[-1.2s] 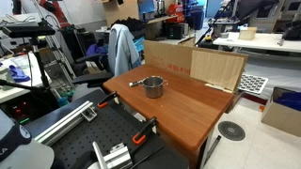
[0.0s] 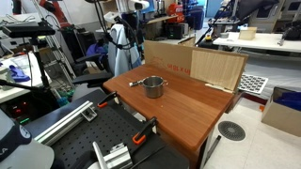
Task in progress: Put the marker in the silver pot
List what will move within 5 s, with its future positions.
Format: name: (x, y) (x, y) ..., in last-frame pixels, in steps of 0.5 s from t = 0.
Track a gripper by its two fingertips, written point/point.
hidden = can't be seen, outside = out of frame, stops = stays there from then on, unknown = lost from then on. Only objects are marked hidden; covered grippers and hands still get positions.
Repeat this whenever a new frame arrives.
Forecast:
black and white marker: (139, 83) (139, 83) (139, 83) (139, 82) (139, 81) (139, 79) (140, 68) (144, 60) (149, 62) (154, 65) (156, 68)
gripper: (140, 51)/(133, 47) (147, 65)/(140, 60) (148, 76)/(141, 72) (151, 82)/(144, 78) (150, 81)/(147, 79) (149, 80)/(148, 79) (150, 70)/(148, 69) (157, 52)/(155, 51) (166, 52)/(164, 51) (170, 56)/(168, 55) (169, 60)/(167, 59)

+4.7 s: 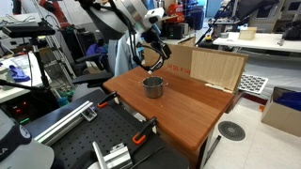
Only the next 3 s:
black and white marker: (157, 66) (155, 70) (153, 75) (153, 78) (155, 80) (156, 82) (158, 83)
gripper: (169, 59)/(167, 58) (169, 59)/(167, 58) (167, 66)/(165, 65) (166, 73)/(164, 72) (167, 74)/(161, 69) (167, 68)/(159, 63) (159, 58)/(150, 52)

